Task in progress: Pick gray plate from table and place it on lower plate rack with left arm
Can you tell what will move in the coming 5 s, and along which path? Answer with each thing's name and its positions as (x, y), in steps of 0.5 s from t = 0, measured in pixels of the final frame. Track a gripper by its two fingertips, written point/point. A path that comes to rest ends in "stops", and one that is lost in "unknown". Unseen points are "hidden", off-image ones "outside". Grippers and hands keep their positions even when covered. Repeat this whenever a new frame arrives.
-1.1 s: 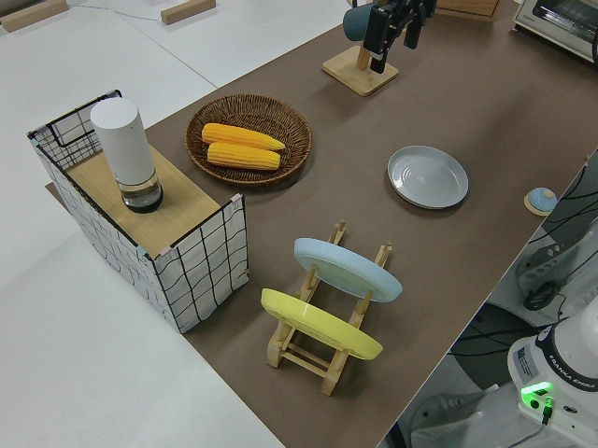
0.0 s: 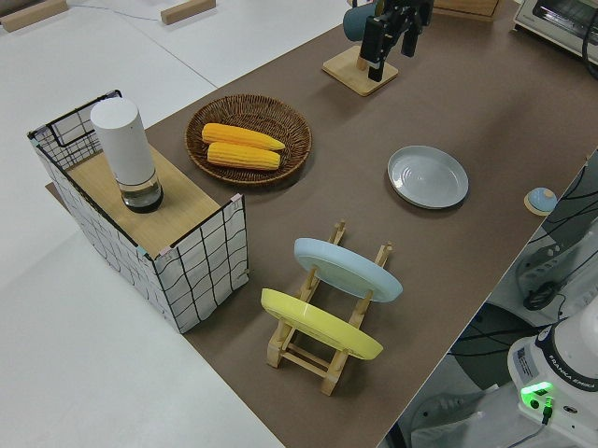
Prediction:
gray plate: (428, 177) (428, 177) (428, 177) (428, 177) (428, 177) (428, 177) (428, 177) (429, 174) (430, 171) (432, 159) (436, 121)
robot's left gripper: (405, 56)/(375, 79) (414, 75)/(386, 100) (429, 107)/(403, 133) (426, 127)/(401, 152) (421, 159)/(398, 184) (420, 179)/(398, 203) (422, 188)/(401, 211) (415, 200)/(410, 207) (413, 200)/(412, 201) (412, 176)/(411, 176) (416, 131)/(415, 132)

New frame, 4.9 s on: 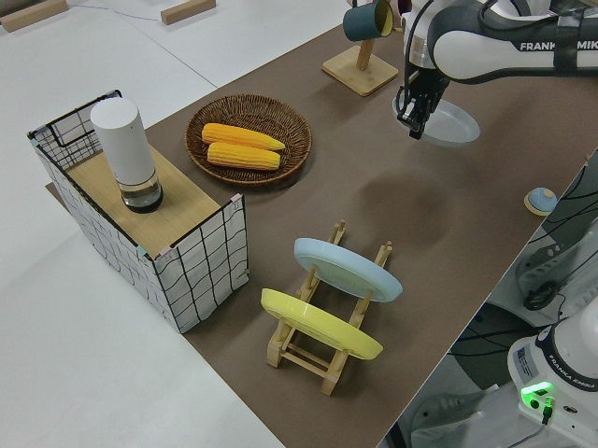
gray plate: (436, 121) (434, 122) (424, 135) (402, 167) (380, 199) (370, 216) (369, 224) (368, 228) stops
robot's left gripper: (415, 137)/(414, 137) (417, 119)/(417, 119) (406, 142)/(405, 143) (385, 171)/(384, 171) (359, 188)/(359, 188) (354, 201)/(354, 200) (353, 207)/(353, 207) (358, 211)/(350, 206) (368, 207)/(350, 195) (382, 176)/(364, 170) (397, 111)/(379, 120)

